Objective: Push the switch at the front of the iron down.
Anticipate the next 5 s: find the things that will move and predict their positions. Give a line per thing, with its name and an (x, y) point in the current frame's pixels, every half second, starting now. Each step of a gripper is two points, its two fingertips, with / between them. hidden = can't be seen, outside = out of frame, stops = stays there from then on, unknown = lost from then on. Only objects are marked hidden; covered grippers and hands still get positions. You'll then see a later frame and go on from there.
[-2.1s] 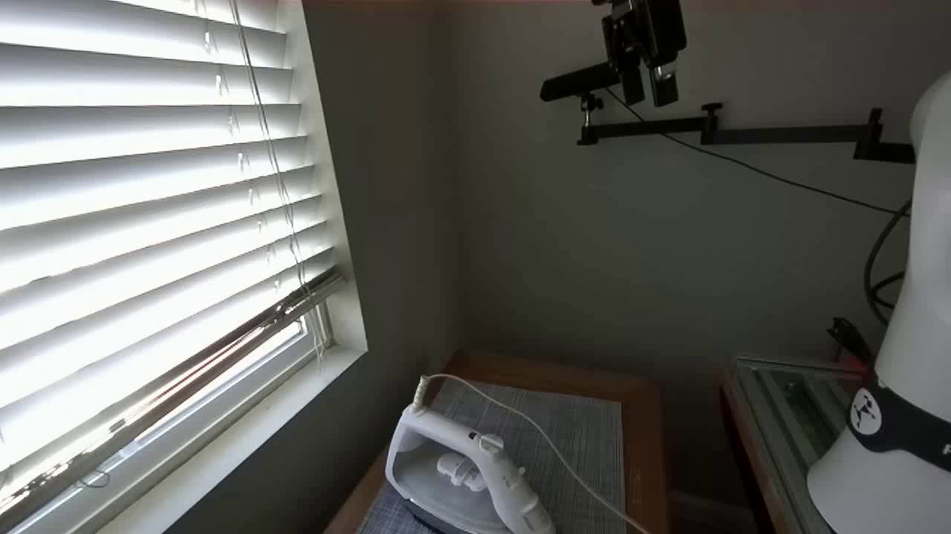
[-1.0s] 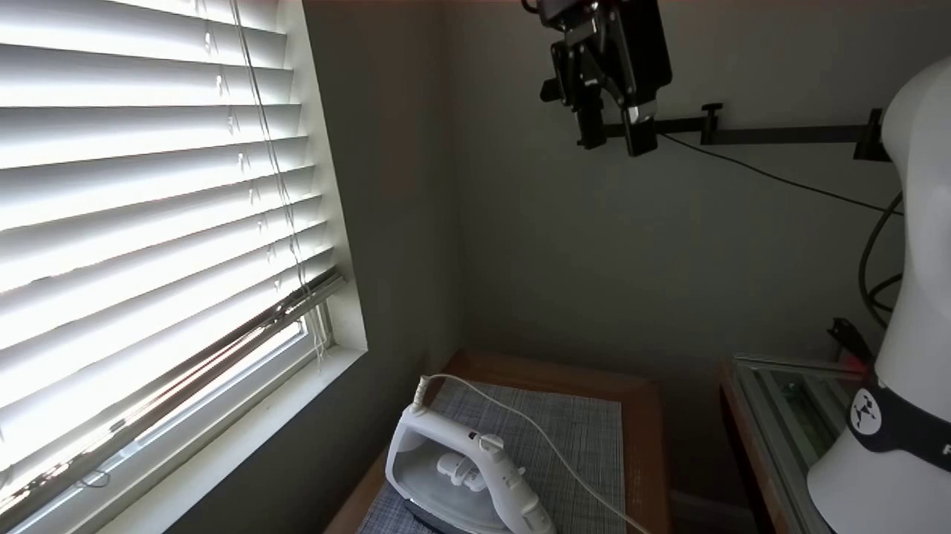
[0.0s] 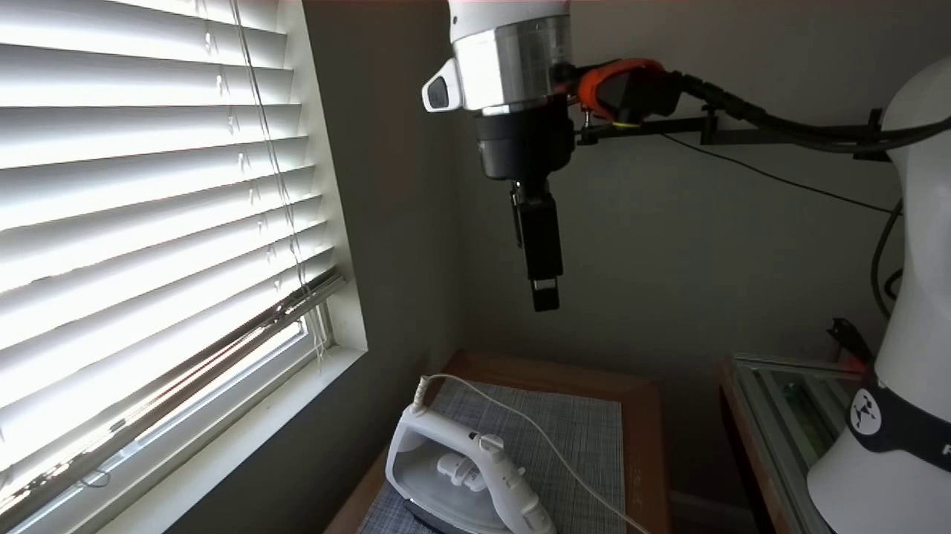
gripper: (536, 262)/(545, 304) (532, 276)/(537, 317) (529, 340)/(512, 385) (532, 402)/(508, 454) (535, 461)/(518, 502) (533, 507)/(529, 516) (530, 518)/(530, 518) (524, 519)/(524, 520) (527, 516)/(527, 516) (537, 501)/(537, 501) (540, 492)/(539, 493)

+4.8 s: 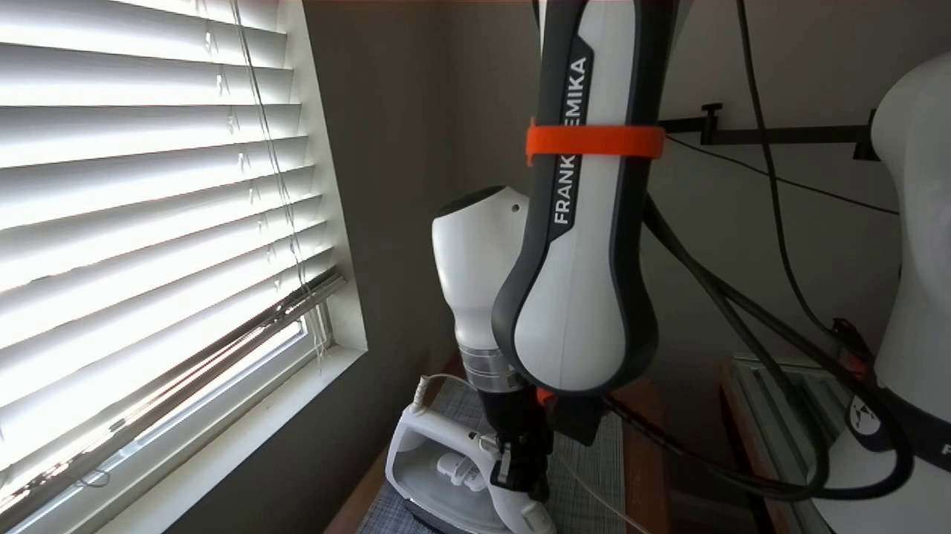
gripper: (539, 495)/(539, 495) (539, 493)/(539, 494) (540, 503)/(540, 503) (543, 504)/(543, 505) (543, 505)/(543, 506) (549, 517)/(549, 517) (543, 516)/(543, 516) (543, 512)/(540, 518) (538, 488)/(522, 527) (529, 451)/(504, 508) (518, 415)/(493, 468)

